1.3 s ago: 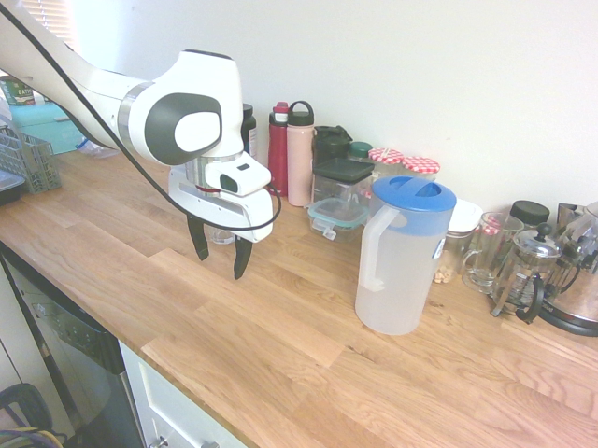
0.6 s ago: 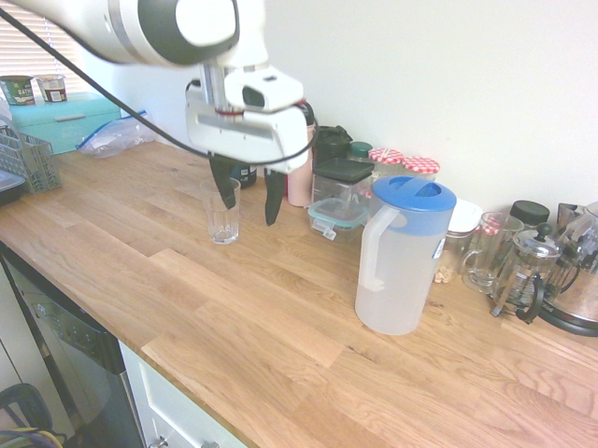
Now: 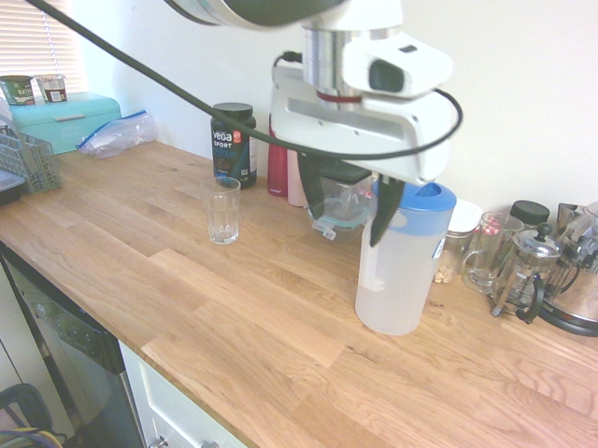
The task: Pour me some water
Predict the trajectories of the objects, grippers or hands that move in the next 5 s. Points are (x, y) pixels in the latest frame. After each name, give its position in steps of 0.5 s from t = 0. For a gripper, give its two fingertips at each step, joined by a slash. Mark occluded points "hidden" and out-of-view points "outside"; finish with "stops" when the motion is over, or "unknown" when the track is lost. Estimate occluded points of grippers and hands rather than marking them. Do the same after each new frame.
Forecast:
translucent pitcher with blue lid: (402, 255) (402, 255) (402, 255) (401, 255) (397, 252) (374, 225) (281, 165) (231, 172) (238, 177) (241, 193) (244, 190)
gripper: (381, 242)/(329, 218) (408, 276)/(358, 254) (403, 264)/(356, 245) (390, 258)/(363, 247) (378, 247)/(370, 244) (371, 225)/(366, 223) (273, 154)/(267, 154) (232, 153)/(227, 154) (237, 146)/(232, 147) (233, 157)/(229, 159) (230, 149)/(226, 151)

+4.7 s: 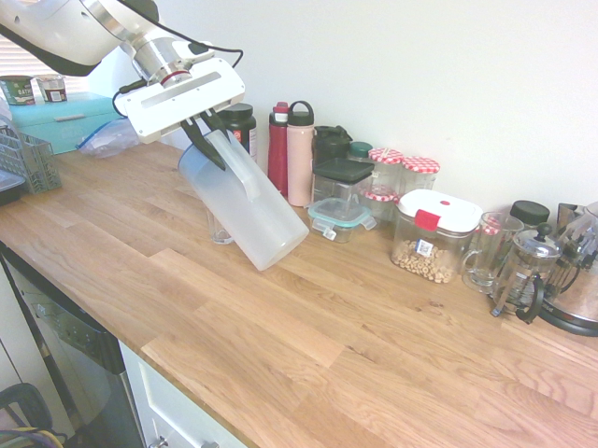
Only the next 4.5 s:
translucent pitcher with blue lid: (242, 198) (245, 187) (249, 189) (258, 189) (297, 220) (337, 230) (358, 234) (369, 239) (372, 250) (374, 256)
gripper: (231, 159)/(227, 161) (232, 146)/(228, 149) (235, 148)/(231, 150) (244, 143)/(239, 145) (286, 200)/(280, 201) (319, 213)/(314, 213) (337, 226)/(332, 224) (351, 236)/(346, 234) (353, 250)/(348, 247) (358, 256)/(351, 253)

